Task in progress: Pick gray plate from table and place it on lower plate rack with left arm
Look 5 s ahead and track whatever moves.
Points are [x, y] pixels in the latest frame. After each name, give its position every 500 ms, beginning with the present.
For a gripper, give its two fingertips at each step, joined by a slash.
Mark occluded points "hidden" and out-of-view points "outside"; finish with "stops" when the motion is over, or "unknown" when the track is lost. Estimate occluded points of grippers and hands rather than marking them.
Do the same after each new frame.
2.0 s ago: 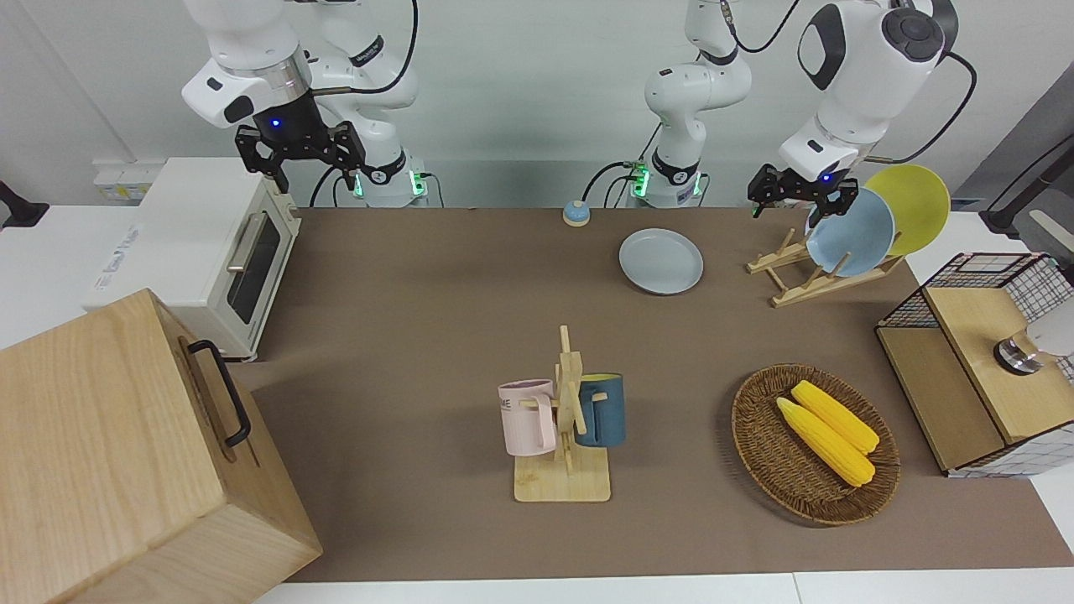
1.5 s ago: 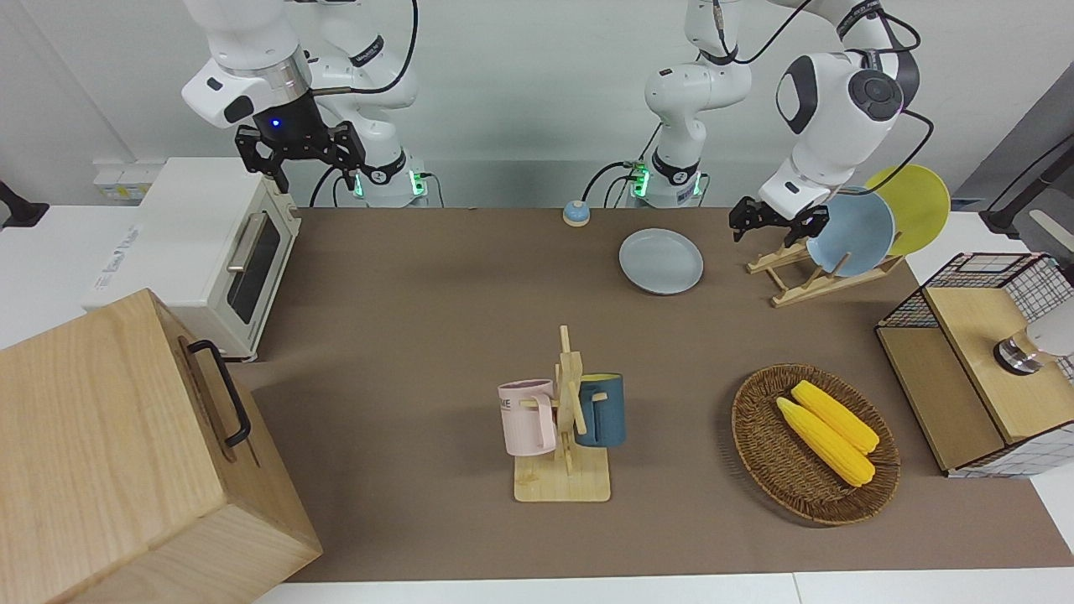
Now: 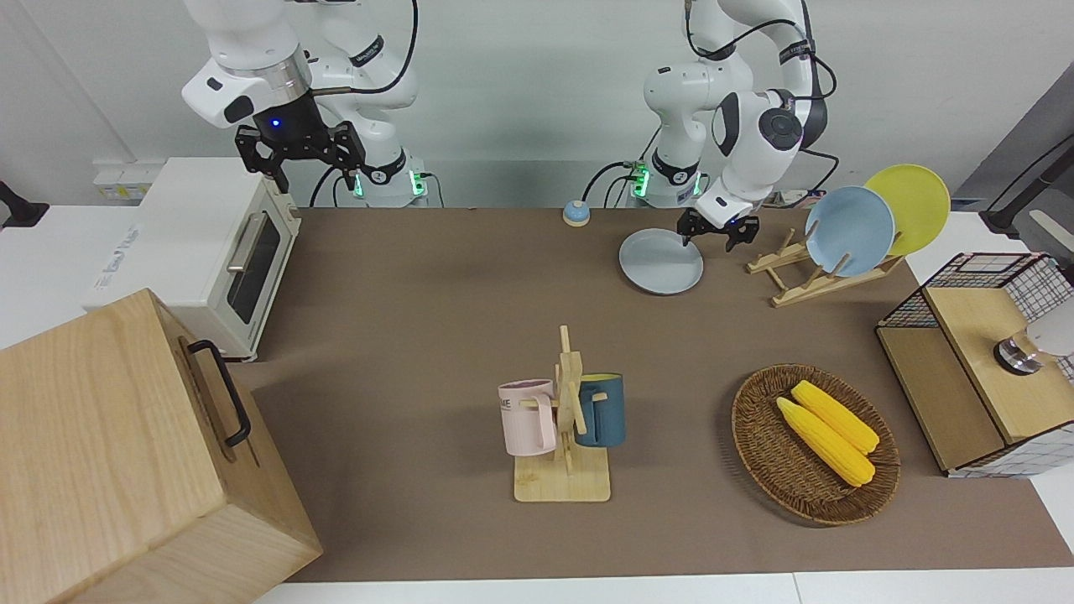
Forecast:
gray plate: [661, 260] [661, 260] [661, 260] [661, 260] [661, 261] [652, 256] [661, 245] [671, 233] [681, 219] [697, 201] [725, 199]
robot's left gripper: [687, 243]/[727, 248] [683, 248]/[722, 252] [676, 252]/[714, 257] [672, 257]/[709, 262] [677, 263]/[700, 266] [686, 265]/[690, 266] [689, 256]/[693, 257] [701, 247]/[705, 248] [720, 228]/[725, 228] [737, 209]/[742, 210] [776, 201]/[781, 201]

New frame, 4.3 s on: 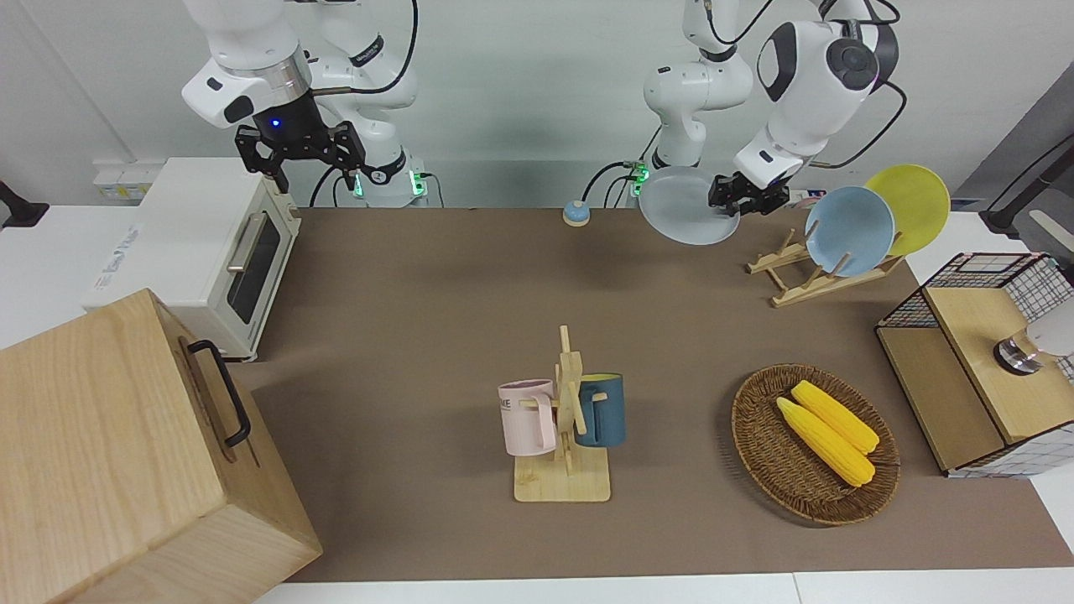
gray plate: [690, 205] [716, 199] [744, 197] [756, 204] [780, 206] [794, 210] [795, 224] [795, 233] [795, 241] [799, 249] [799, 253]
robot's left gripper: [730, 215]/[734, 216] [763, 202]/[767, 203] [797, 193]/[802, 193] [805, 186]/[810, 184] [829, 174]/[833, 172] [834, 173]/[838, 171] [828, 191]/[831, 189] [827, 201]/[831, 199] [828, 209]/[831, 207] [832, 214]/[835, 212] [819, 227]/[845, 207]

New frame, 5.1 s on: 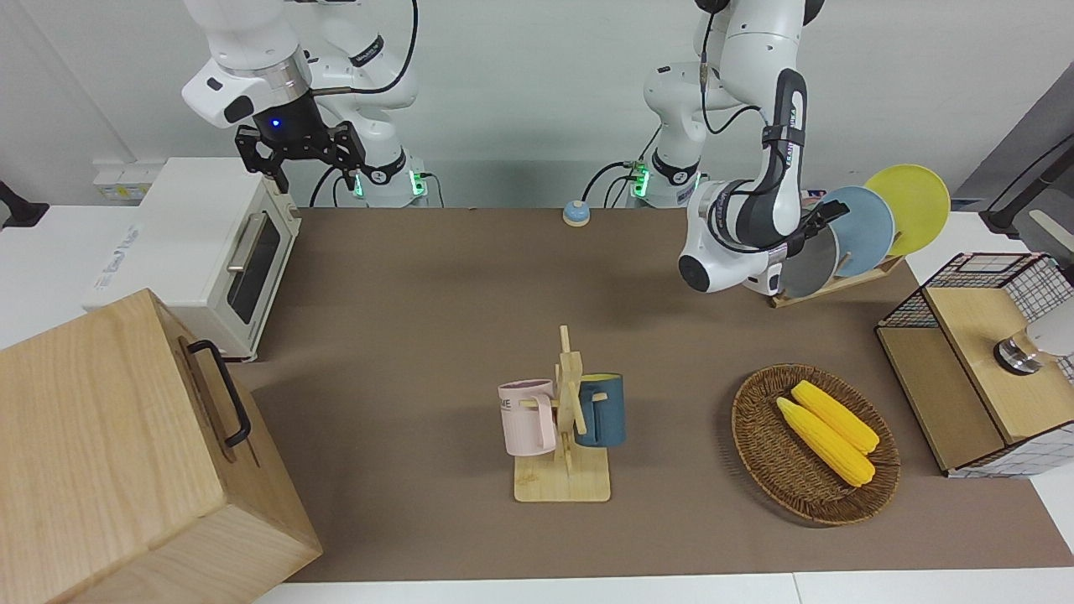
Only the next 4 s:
robot's left gripper: [816, 228]/[846, 207] [819, 234]/[856, 208] [805, 237]/[849, 208] [769, 236]/[820, 211] [755, 220]/[811, 218] [776, 221]/[832, 227] [748, 233]/[803, 239] [740, 232]/[793, 237] [738, 233]/[791, 238]

